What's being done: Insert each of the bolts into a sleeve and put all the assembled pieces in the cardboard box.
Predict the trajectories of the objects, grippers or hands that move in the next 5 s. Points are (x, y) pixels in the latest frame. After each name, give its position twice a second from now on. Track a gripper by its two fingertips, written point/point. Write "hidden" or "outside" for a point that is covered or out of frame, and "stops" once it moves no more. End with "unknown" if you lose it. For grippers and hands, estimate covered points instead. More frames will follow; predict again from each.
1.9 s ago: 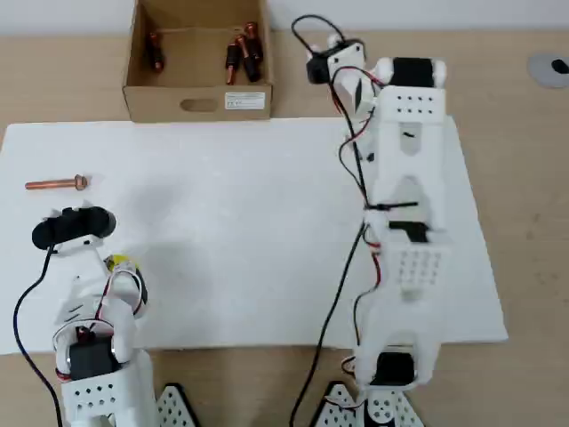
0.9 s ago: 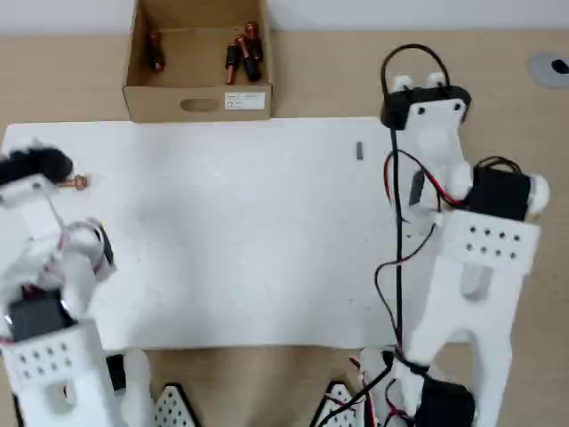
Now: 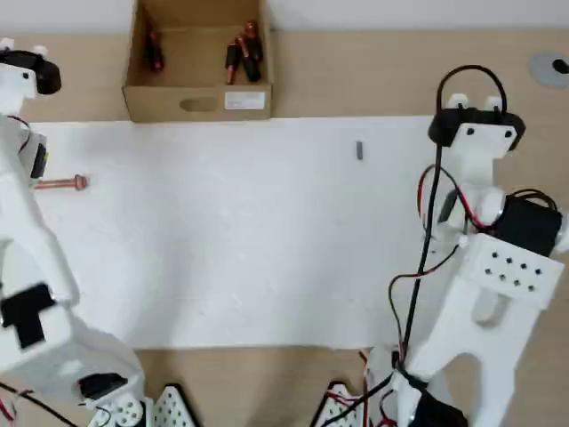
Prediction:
copper bolt: (57, 184) (57, 184) (57, 184) (58, 186) (61, 190) (64, 195) (43, 141) hidden hidden (75, 197) (94, 215)
left gripper: (20, 169)/(37, 174) (35, 170)/(50, 178) (51, 170)/(63, 183) (64, 174)/(74, 188) (70, 179)/(80, 192) (73, 179)/(82, 190) (48, 124)/(59, 133) (25, 109)/(38, 114) (33, 130)/(49, 132) (69, 181)/(87, 179) (75, 201)/(93, 193)
right gripper: (450, 193)/(467, 196) (451, 195)/(467, 198) (451, 196)/(468, 200) (452, 197)/(469, 201) (452, 197)/(469, 201) (453, 197)/(469, 200) (459, 187)/(477, 188) (456, 195)/(475, 194) (446, 210)/(467, 207) (425, 224)/(447, 220) (392, 228)/(412, 222)

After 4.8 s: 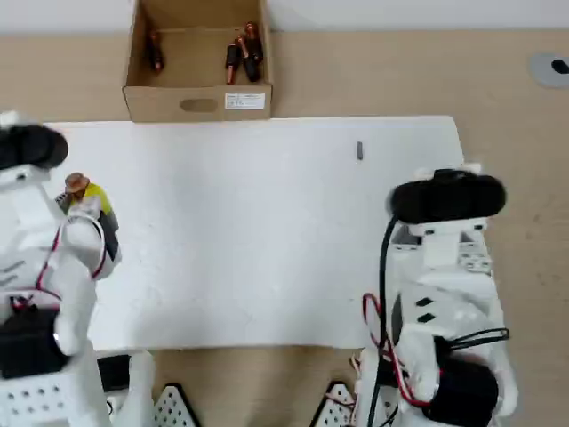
copper bolt: (87, 206) (104, 227) (163, 221) (201, 221) (209, 223) (213, 222) (219, 226) (225, 232) (229, 233) (252, 258) (260, 266)
black sleeve: hidden hidden hidden (270, 256) (260, 254) (255, 258) (256, 258) stops
left gripper: (71, 190)/(91, 184) (80, 217)/(97, 206) (138, 212)/(155, 201) (175, 210)/(196, 199) (182, 212)/(203, 202) (186, 210)/(207, 200) (192, 213)/(213, 204) (199, 216)/(220, 209) (203, 217)/(223, 210) (226, 237)/(246, 237) (232, 247)/(252, 253)
right gripper: (414, 221)/(436, 217) (357, 238)/(377, 230) (300, 260)/(316, 246) (263, 265)/(278, 247) (252, 262)/(267, 243) (248, 265)/(262, 245) stops

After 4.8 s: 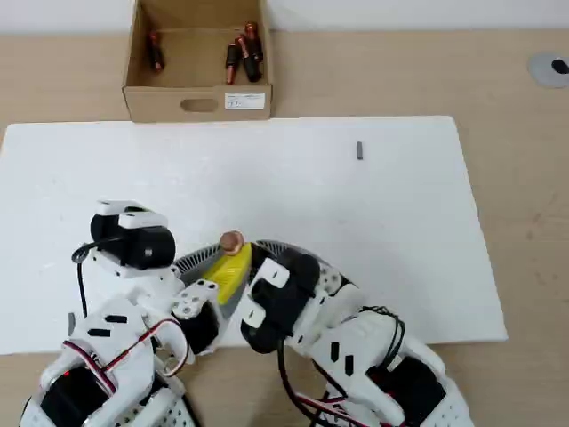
copper bolt: (254, 263) (268, 270) (271, 272) (280, 266) (312, 242) (331, 231) hidden hidden hidden hidden (219, 35)
left gripper: (229, 244)/(249, 244) (238, 252)/(257, 266) (231, 250)/(255, 262) (203, 238)/(227, 245) (130, 234)/(138, 230) (113, 247)/(121, 244) (125, 251)/(133, 248) (130, 253)/(138, 250) stops
right gripper: (251, 266)/(265, 245) (253, 268)/(269, 246) (253, 268)/(269, 246) (262, 261)/(277, 241) (297, 240)/(315, 226) (313, 211)/(331, 199) (290, 119)/(308, 109) (251, 54)/(268, 45) (226, 41)/(244, 25) (217, 50)/(237, 23) (215, 51)/(239, 20)

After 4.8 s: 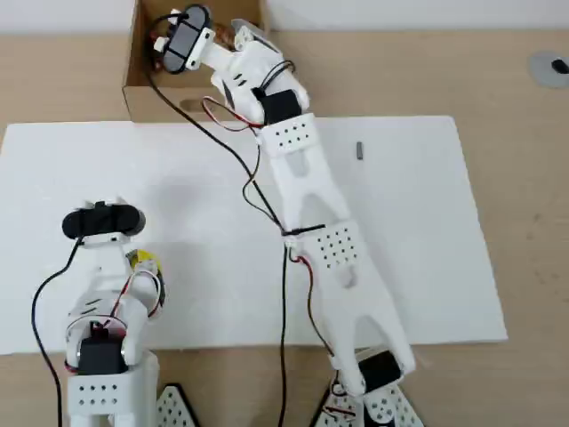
right gripper: (212, 55)/(234, 22) (221, 46)/(246, 17) (231, 37)/(259, 12) (292, 79)/(326, 53) (366, 135)/(407, 107) (378, 191)/(412, 168) (365, 223)/(392, 205) (356, 243)/(376, 229) (349, 259)/(364, 249) (349, 266)/(357, 261) (349, 266)/(357, 261)

